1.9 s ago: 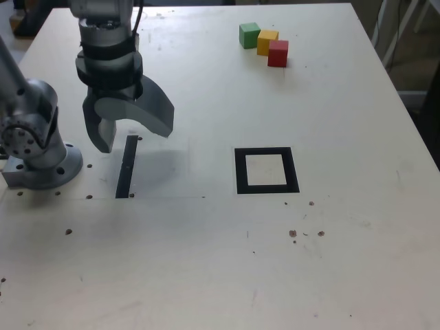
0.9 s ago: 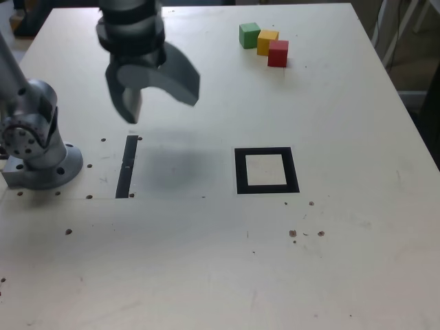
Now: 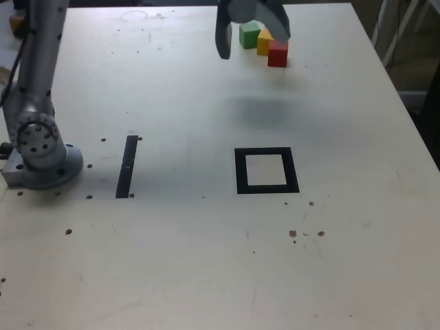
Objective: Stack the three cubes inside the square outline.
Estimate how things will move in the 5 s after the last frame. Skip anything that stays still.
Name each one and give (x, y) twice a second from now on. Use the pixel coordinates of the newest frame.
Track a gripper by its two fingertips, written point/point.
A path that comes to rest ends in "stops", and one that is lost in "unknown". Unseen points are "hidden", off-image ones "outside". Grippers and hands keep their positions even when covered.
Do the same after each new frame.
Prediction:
red cube: (278, 54) (278, 54) (278, 54) (278, 54) (278, 54) (277, 53) (279, 40) (255, 77) (258, 130) (261, 153) (264, 158)
gripper: (287, 55)/(234, 49) (302, 47)/(255, 43) (305, 60)/(263, 56) (304, 62)/(272, 60) (295, 68)/(272, 66) (289, 65)/(273, 64) (292, 55)/(274, 53) (269, 96)/(247, 92) (264, 153)/(241, 150) (281, 168)/(256, 166) (283, 176)/(254, 173)

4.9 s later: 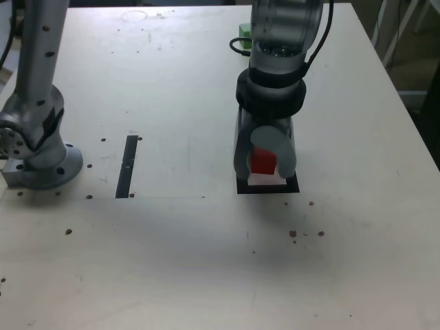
yellow cube: hidden hidden hidden (267, 43) (267, 43) (267, 43) (267, 43) (266, 43) (265, 43) (270, 34) (271, 33)
gripper: (279, 174)/(254, 172) (300, 184)/(254, 179) (296, 152)/(236, 147) (299, 75)/(245, 76) (291, 45)/(244, 41) (296, 51)/(254, 45) (298, 53)/(259, 49) (289, 52)/(260, 49) (279, 54)/(259, 52) (275, 56)/(257, 53) (290, 38)/(269, 35)

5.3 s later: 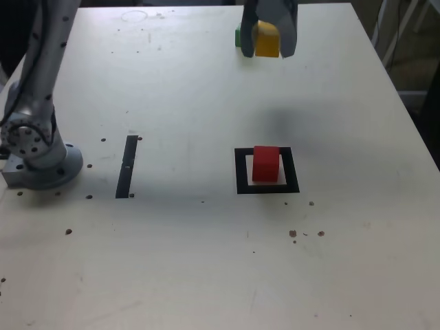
yellow cube: (268, 39) (263, 95) (258, 150) (266, 144) stops
gripper: (282, 58)/(259, 54) (248, 132)/(221, 125) (276, 169)/(248, 163) (280, 158)/(254, 154) (283, 164)/(255, 159) (310, 166)/(251, 155) (296, 120)/(234, 111) (280, 57)/(225, 49) (267, 15)/(217, 12) (262, 24)/(218, 15) (264, 36)/(226, 27)

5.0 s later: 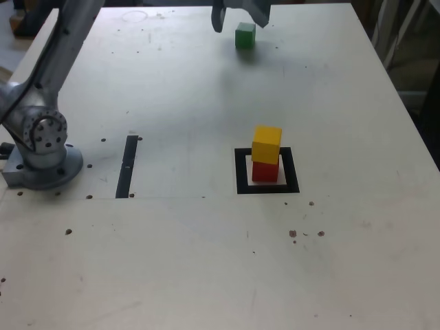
green cube: (245, 35) (245, 35) (245, 35) (242, 34) (244, 23) (251, 15) (248, 41) (243, 82) (253, 112) (261, 121) (263, 120)
gripper: (264, 36)/(226, 27) (263, 44)/(229, 35) (253, 40)/(235, 35) (250, 40)/(235, 36) (250, 24)/(237, 21) (268, 18)/(253, 14) (250, 50)/(234, 45) (253, 90)/(237, 85) (265, 128)/(249, 122) (270, 126)/(253, 119) (280, 129)/(255, 119)

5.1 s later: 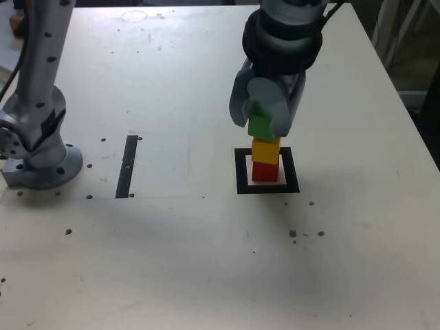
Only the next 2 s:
gripper: (283, 131)/(255, 120) (309, 141)/(249, 117) (298, 105)/(229, 86) (203, 108)/(135, 90) (173, 137)/(110, 121)

